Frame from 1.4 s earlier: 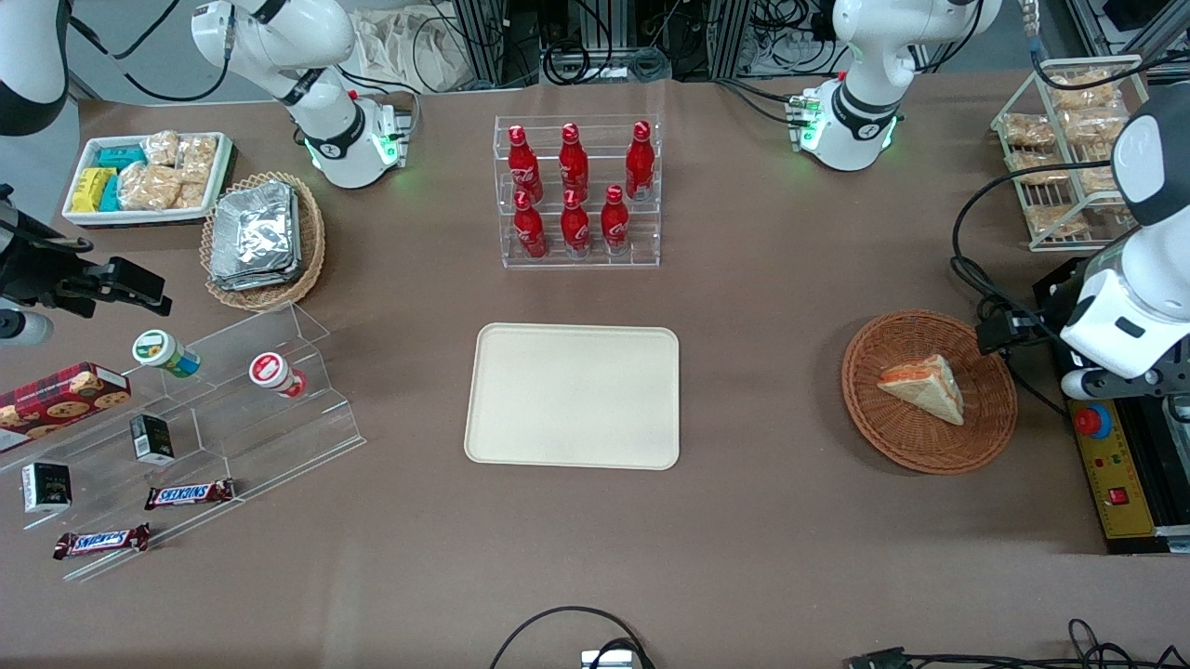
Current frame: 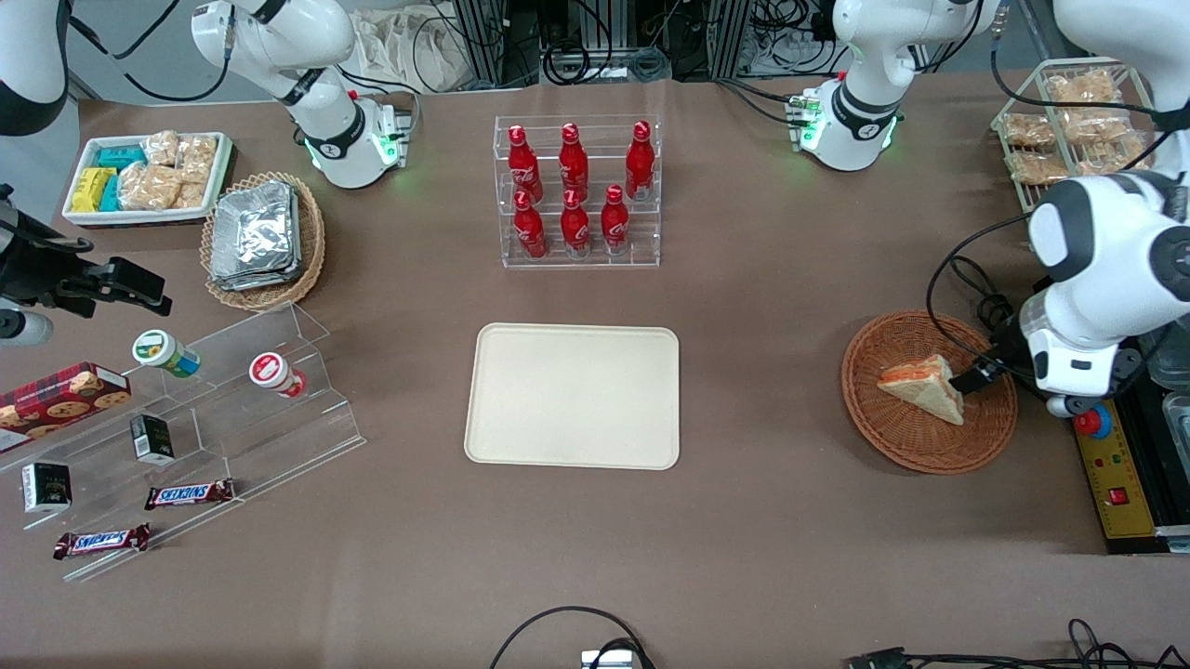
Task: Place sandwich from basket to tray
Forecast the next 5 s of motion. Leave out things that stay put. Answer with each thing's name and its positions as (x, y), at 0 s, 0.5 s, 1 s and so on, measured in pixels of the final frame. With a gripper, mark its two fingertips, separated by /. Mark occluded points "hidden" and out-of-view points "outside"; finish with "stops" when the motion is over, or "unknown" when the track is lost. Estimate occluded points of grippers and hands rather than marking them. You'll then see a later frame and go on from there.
triangular sandwich: (926, 387) (926, 387) (926, 387) (924, 399) (915, 395) (841, 394) (754, 394) (667, 394) (651, 395) stops
gripper: (957, 383)/(997, 350) (927, 388)/(953, 349) (915, 396)/(939, 357) (915, 398)/(924, 381) (913, 389)/(920, 379) (813, 372)/(826, 368) (684, 354)/(696, 353) (646, 371)/(657, 371) (638, 374)/(672, 374) (666, 377)/(720, 372) (742, 330)/(802, 320)

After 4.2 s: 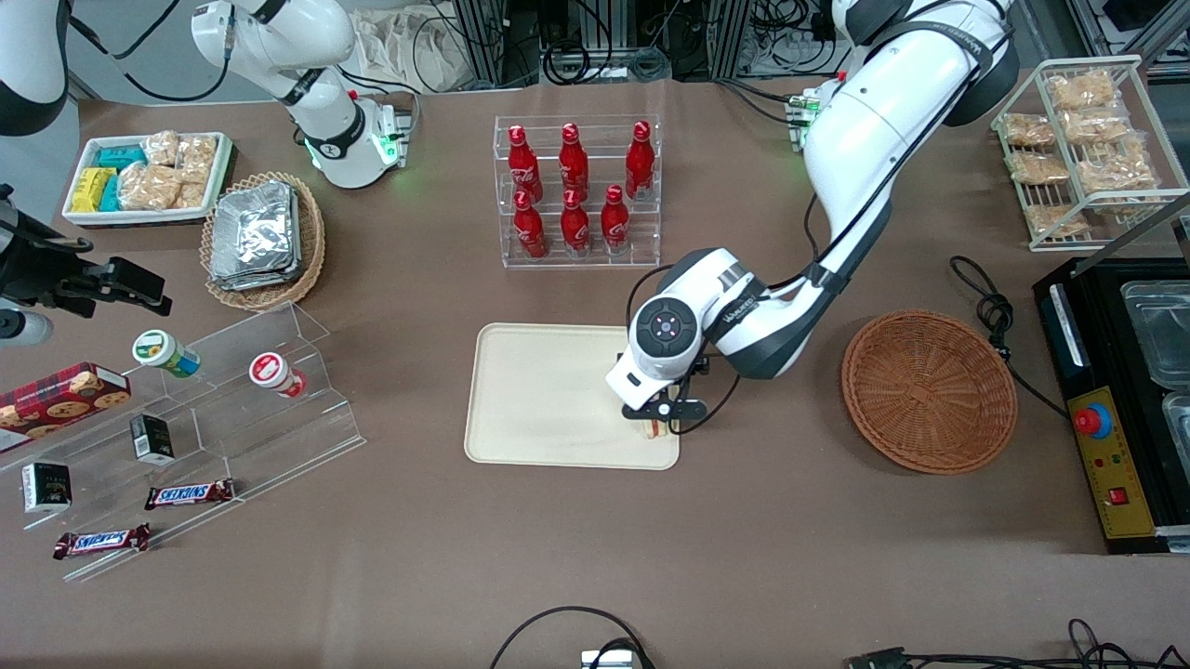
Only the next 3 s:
gripper: (639, 372)/(686, 371) (692, 364)/(748, 356) (765, 315)/(827, 309) (849, 303)/(916, 304) (853, 302)/(919, 305) (883, 295)/(950, 302) (932, 283)/(1003, 291)

